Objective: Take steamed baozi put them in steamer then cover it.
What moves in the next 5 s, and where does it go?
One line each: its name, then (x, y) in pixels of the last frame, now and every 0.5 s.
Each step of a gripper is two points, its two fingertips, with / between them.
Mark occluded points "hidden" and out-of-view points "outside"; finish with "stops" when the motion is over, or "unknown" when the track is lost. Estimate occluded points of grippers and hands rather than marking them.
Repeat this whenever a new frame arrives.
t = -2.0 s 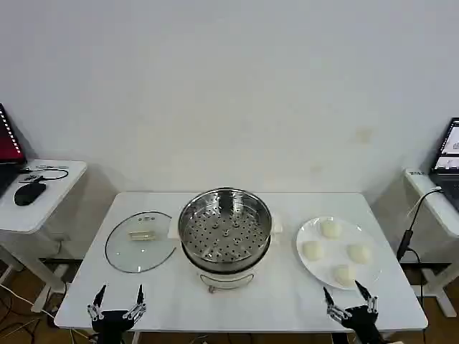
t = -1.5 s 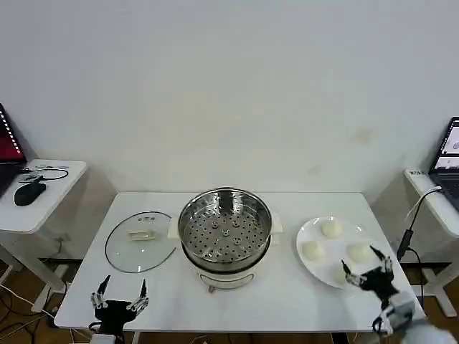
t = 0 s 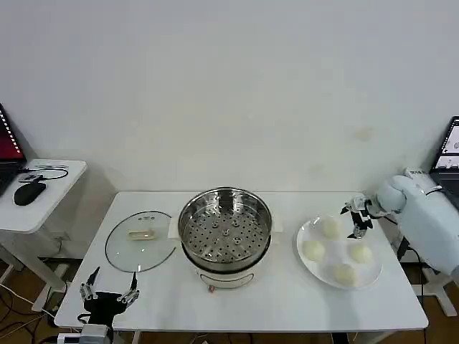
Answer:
white baozi: (331, 229) (331, 229) (330, 227) (330, 225) (326, 215) (302, 179) (257, 174) (242, 185) (228, 197) (215, 206) (215, 208)
robot's left gripper: (105, 263)/(136, 267) (102, 264)/(133, 268) (101, 265)/(132, 269) (101, 265)/(132, 268) (100, 266)/(131, 269) (96, 273)/(128, 275) (91, 274)/(123, 275) (87, 275)/(120, 275) (83, 274)/(116, 274) (81, 272)/(115, 271) (85, 271)/(118, 271)
robot's right gripper: (342, 236)/(337, 216) (334, 238)/(329, 219) (333, 239)/(328, 222) (334, 237)/(330, 223) (331, 215)/(326, 200) (286, 178)/(280, 161) (247, 192)/(235, 178) (234, 205)/(217, 197) (228, 210)/(211, 206) (225, 211)/(203, 207) (232, 200)/(210, 196)

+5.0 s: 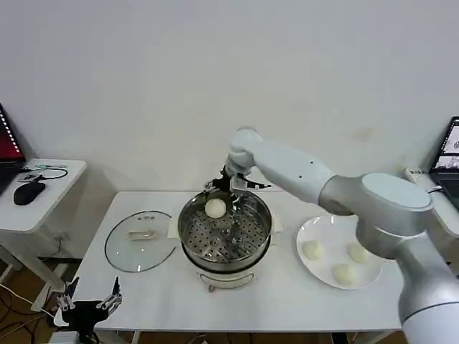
white baozi: (313, 250) (313, 250) (313, 250) (313, 250) (313, 250) (312, 250) (311, 239) (309, 215) (284, 199) (232, 199) (217, 212)
robot's left gripper: (85, 271)/(118, 271) (96, 265)/(129, 267) (107, 260)/(139, 264) (106, 258)/(139, 262) (101, 260)/(133, 264) (100, 262)/(132, 265) (100, 261)/(132, 264) (101, 259)/(133, 263) (98, 252)/(130, 256) (95, 246)/(128, 250) (95, 243)/(128, 247)
robot's right gripper: (232, 200)/(210, 196) (281, 189)/(261, 176) (334, 216)/(321, 195) (337, 246)/(327, 225) (318, 257)/(308, 237) (314, 260)/(305, 241) (313, 257)/(307, 244) (315, 230)/(309, 216) (275, 199)/(270, 183) (218, 217)/(214, 201) (201, 232)/(197, 217)

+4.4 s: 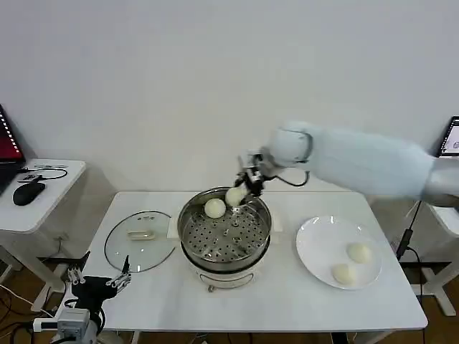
white baozi: (235, 196) (220, 209) (204, 223) (198, 228) stops
robot's left gripper: (95, 247)/(128, 250) (95, 244)/(128, 247) (95, 244)/(128, 247) (95, 245)/(129, 248) (99, 244)/(132, 248) (105, 245)/(138, 250) (107, 248)/(139, 254) (106, 252)/(138, 257) stops
robot's right gripper: (226, 212)/(221, 196) (203, 231)/(199, 216) (197, 237)/(193, 222) (198, 241)/(192, 219) (235, 221)/(227, 199) (317, 224)/(306, 201) (358, 264)/(346, 240) (361, 282)/(349, 259) (351, 284)/(341, 261) (347, 285)/(340, 268) (346, 276)/(340, 262)

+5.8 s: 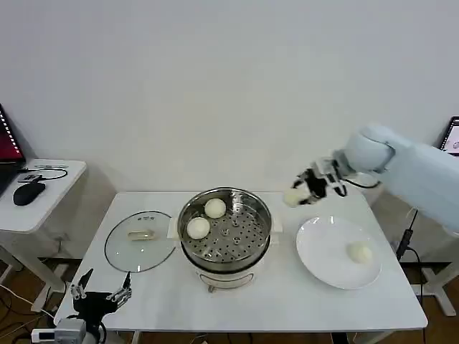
white baozi: (293, 196) (246, 214) (225, 226) (223, 235) (221, 245) stops
white baozi: (359, 252) (359, 252) (359, 252) (359, 252) (359, 252) (359, 252) (359, 252) (359, 252) (359, 252) (357, 251) (356, 235)
robot's left gripper: (98, 264)/(130, 266) (93, 266)/(126, 268) (86, 270)/(120, 270) (86, 269)/(120, 269) (87, 267)/(120, 267) (95, 258)/(127, 261) (102, 254)/(133, 258) (102, 254)/(134, 259) (100, 255)/(131, 259) stops
robot's right gripper: (285, 203)/(279, 188) (238, 220)/(227, 207) (228, 250)/(213, 241) (233, 257)/(210, 246) (237, 241)/(215, 227) (297, 217)/(283, 197) (361, 246)/(352, 223) (376, 260)/(369, 238) (364, 262)/(359, 241) (358, 260)/(355, 245) (358, 246)/(355, 232)

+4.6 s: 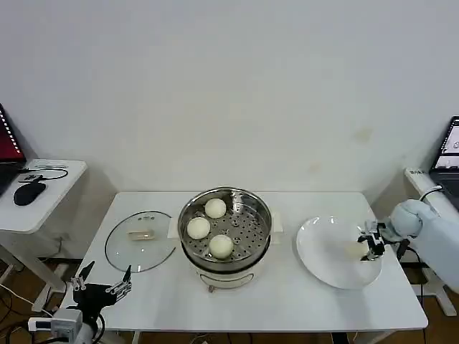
white baozi: (356, 250) (356, 231) (304, 190) (252, 193) (238, 212) (237, 219) (238, 219) stops
robot's right gripper: (358, 260)/(355, 245) (354, 237)/(351, 222) (301, 194)/(298, 177) (244, 205)/(242, 188) (237, 226)/(235, 209) (237, 229)/(236, 213) (238, 229)/(237, 213) (239, 231)/(238, 215) (240, 230)/(239, 208) (238, 215)/(238, 190) (244, 181)/(257, 157)

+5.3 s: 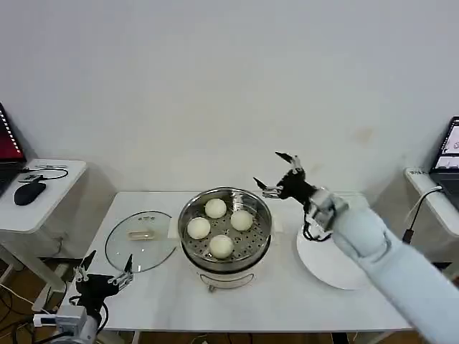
glass lid with cream handle: (141, 242) (141, 242) (141, 242) (141, 242) (141, 242) (141, 242) (141, 241) (138, 241) (136, 240) (147, 230) (159, 220)
robot's left gripper: (100, 246)/(131, 249) (100, 241)/(128, 253) (127, 238)/(143, 254) (143, 227)/(153, 243) (138, 219)/(147, 235) (138, 214)/(145, 230) (141, 215)/(142, 218) (144, 220)/(144, 220) (139, 220)/(139, 220) (117, 209)/(117, 209) (133, 194)/(133, 194)
robot's right gripper: (256, 171)/(276, 150) (342, 200)/(371, 192) (374, 236)/(405, 233) (380, 248)/(413, 247) (383, 252)/(416, 253) (382, 256)/(414, 257) (380, 258)/(412, 260) (375, 258)/(407, 260) (371, 254)/(404, 255) (366, 248)/(397, 248) (366, 243)/(397, 243)

